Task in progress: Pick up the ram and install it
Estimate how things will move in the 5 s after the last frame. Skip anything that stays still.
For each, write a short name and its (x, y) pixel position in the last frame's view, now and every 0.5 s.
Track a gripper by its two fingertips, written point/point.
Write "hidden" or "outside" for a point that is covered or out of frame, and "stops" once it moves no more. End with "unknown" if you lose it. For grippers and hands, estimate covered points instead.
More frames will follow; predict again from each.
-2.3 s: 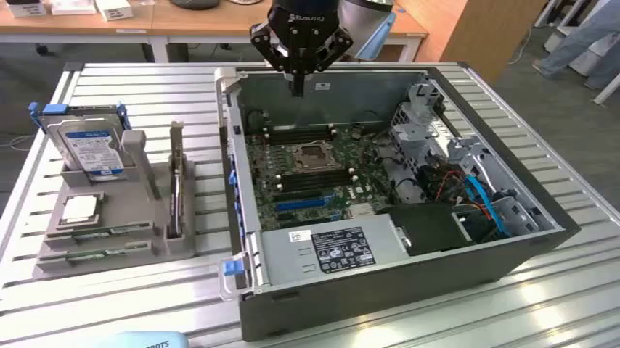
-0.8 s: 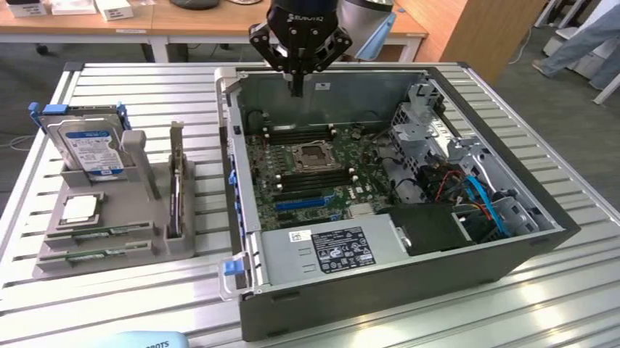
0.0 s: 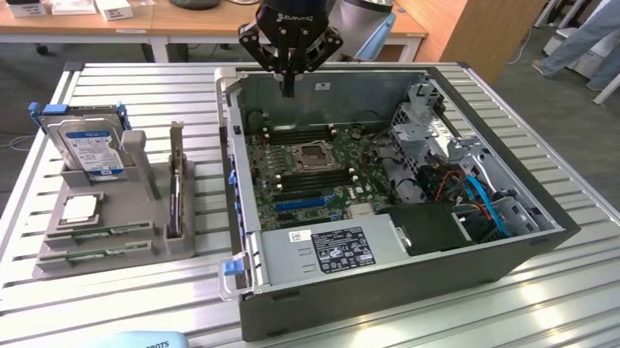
black robot gripper: (286, 97)/(292, 97) (278, 97)/(284, 97) (271, 97)/(277, 97) (263, 98)/(269, 98) (256, 98)/(262, 98) (248, 98)/(254, 98) (239, 98)/(245, 98) (231, 98)/(237, 98) (222, 99)/(229, 99) (213, 99)/(219, 99) (205, 100)/(212, 100)

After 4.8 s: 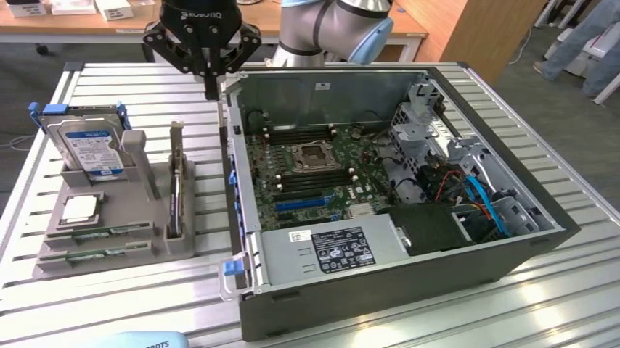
black robot gripper: (208, 100)/(215, 100) (200, 100)/(207, 100) (191, 101)/(197, 101) (180, 101)/(187, 101) (172, 102)/(179, 102) (163, 102)/(170, 102) (153, 102)/(160, 102) (142, 103)/(149, 103) (131, 103)/(138, 103) (120, 104)/(128, 104) (110, 104)/(118, 104)

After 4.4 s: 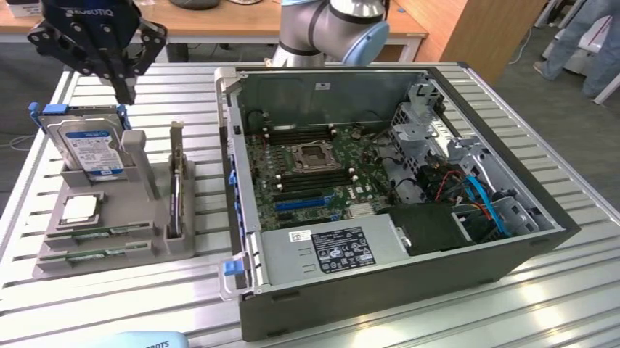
black robot gripper: (122, 103)/(130, 103) (112, 104)/(120, 104) (102, 105)/(110, 105) (92, 105)/(100, 105) (88, 107)/(95, 107) (85, 109)/(92, 109) (82, 111)/(89, 111) (79, 113)/(86, 113) (76, 116)/(83, 116) (73, 121)/(81, 121) (72, 126)/(79, 126)

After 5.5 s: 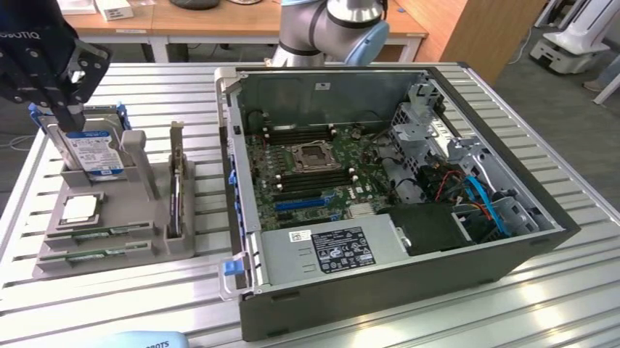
black robot gripper: (70, 131)/(77, 131) (67, 138)/(75, 138) (65, 144)/(73, 144) (64, 146)/(73, 146) (64, 147)/(72, 147) stops

